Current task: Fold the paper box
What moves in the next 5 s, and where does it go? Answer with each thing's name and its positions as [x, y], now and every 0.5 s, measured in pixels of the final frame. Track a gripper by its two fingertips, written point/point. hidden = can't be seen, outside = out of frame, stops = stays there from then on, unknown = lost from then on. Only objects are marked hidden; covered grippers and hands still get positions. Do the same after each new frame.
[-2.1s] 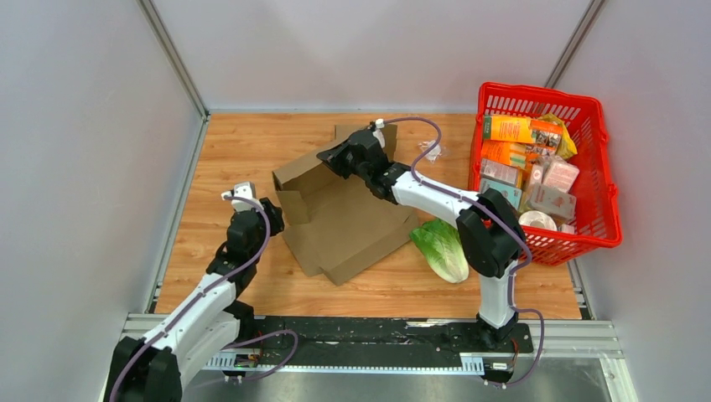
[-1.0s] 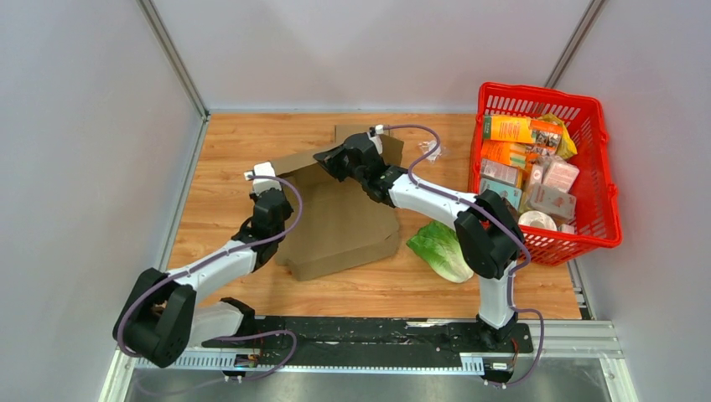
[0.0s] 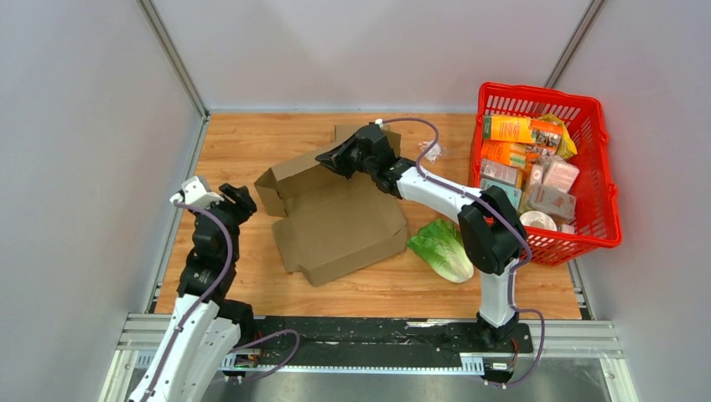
large brown cardboard box: [334, 209] [337, 208] [346, 204] [353, 200] [353, 200] [354, 201] [354, 203] [352, 206] [351, 208] stops
robot's left gripper: [228, 196]/[245, 187] [236, 201]/[251, 190] [263, 192]/[271, 188] [261, 207]/[274, 203] [267, 215]/[283, 210] [287, 194]/[298, 194] [276, 206]/[296, 204] [285, 210]/[303, 209] [282, 211]/[299, 210] [281, 206]/[284, 206] [274, 206]/[291, 203]

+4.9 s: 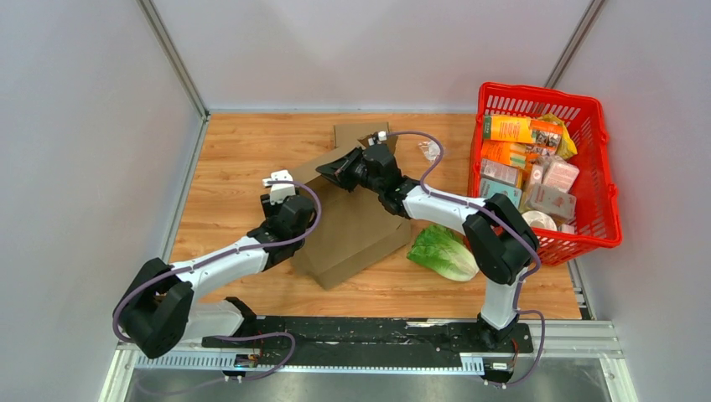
robot's left gripper: [273, 206]/[287, 202] [279, 214]/[297, 212] [281, 223]/[299, 220] [285, 212]/[292, 210] [285, 205]/[286, 204] [282, 201]/[282, 201] stops
robot's right gripper: [318, 170]/[318, 170] [320, 170]/[320, 170] [319, 168]/[319, 168] [320, 166]/[320, 166] [322, 163]/[323, 164] [330, 171]/[345, 182] [356, 142]/[383, 141] [357, 157]/[358, 157] [362, 160]/[381, 165] [390, 190]/[390, 190] [380, 181]/[380, 181]

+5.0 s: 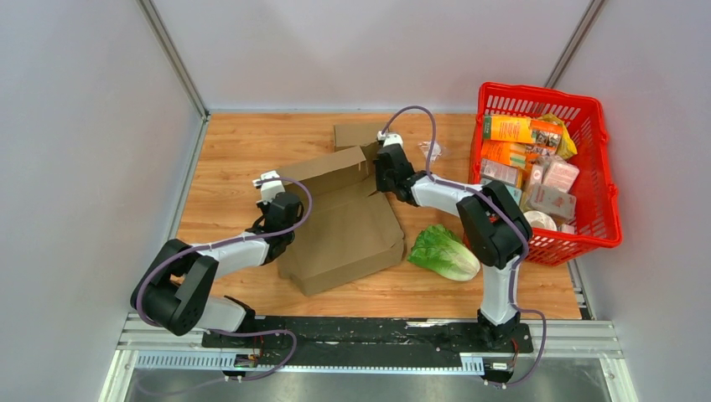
robot's right gripper: [380, 181]/[380, 181] [373, 185]/[380, 184] [366, 181]/[376, 181] [355, 174]/[366, 173] [368, 185]/[374, 186] [381, 201]/[383, 201] [384, 190]/[385, 190] [377, 185]/[378, 185] [358, 182]/[366, 180] [376, 180]/[397, 174] [378, 169]/[381, 168]

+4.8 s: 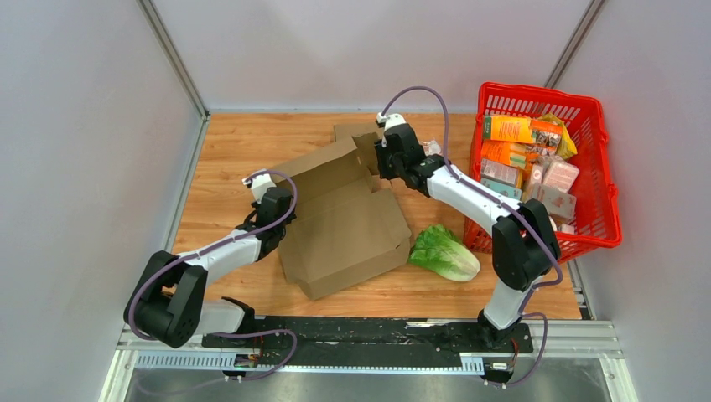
large brown cardboard box: [340, 215] [338, 213] [332, 220] [313, 200] [301, 184] stops
robot's left gripper: [281, 207]/[281, 207] [278, 207]/[278, 207] [272, 206]/[290, 200] [319, 220]/[321, 220] [357, 227]/[357, 227] [343, 205]/[343, 205] [337, 219]/[337, 219] stops
robot's right gripper: [379, 168]/[385, 166] [377, 167]/[378, 167] [379, 181]/[379, 181] [374, 179]/[375, 179] [370, 180]/[371, 180] [372, 179]/[373, 178] [370, 180]/[371, 180] [339, 185]/[349, 185] [369, 180]/[389, 173] [369, 191]/[386, 180] [342, 172]/[360, 160]

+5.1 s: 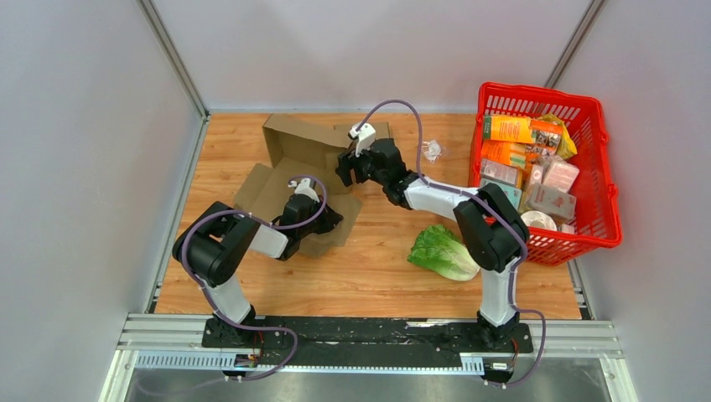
large brown cardboard box: [300, 182] [304, 186] [326, 205] [339, 207] [343, 209] [339, 210] [342, 215] [336, 219] stops
robot's left gripper: [342, 217]/[342, 217] [343, 216]/[343, 216] [306, 197]/[312, 196] [263, 219]/[283, 214] [277, 194]/[279, 194] [276, 192]/[276, 192] [278, 198]/[278, 198] [262, 217]/[276, 212] [299, 239]/[316, 244] [361, 257]/[370, 276] [366, 265]/[370, 276]
robot's right gripper: [338, 170]/[357, 158] [345, 164]/[355, 161] [354, 159]/[355, 158] [362, 160]/[363, 160] [360, 162]/[363, 161] [357, 159]/[357, 159] [362, 181]/[393, 176] [385, 211]/[416, 203] [400, 186]/[431, 185] [430, 175]/[465, 178] [439, 176]/[476, 179]

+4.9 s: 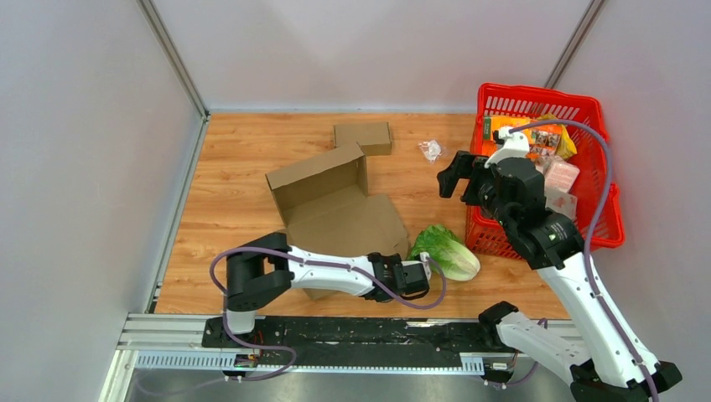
large brown cardboard box: [336, 219] [311, 209] [287, 200] [277, 201] [259, 222] [270, 227] [278, 221] stops
robot's left gripper: [368, 267]/[372, 278] [356, 258]/[356, 258] [329, 227]/[329, 227] [285, 183]/[285, 183] [254, 169]/[254, 169] [254, 166]/[254, 166] [253, 166]/[253, 166] [244, 165]/[244, 165] stops
robot's right gripper: [440, 175]/[476, 178] [441, 178]/[477, 181] [424, 182]/[459, 183] [398, 170]/[432, 167] [404, 142]/[434, 141] [417, 139]/[445, 138] [419, 144]/[448, 141] [399, 134]/[426, 123] [401, 152]/[426, 139] [411, 156]/[432, 143] [426, 154]/[439, 146]

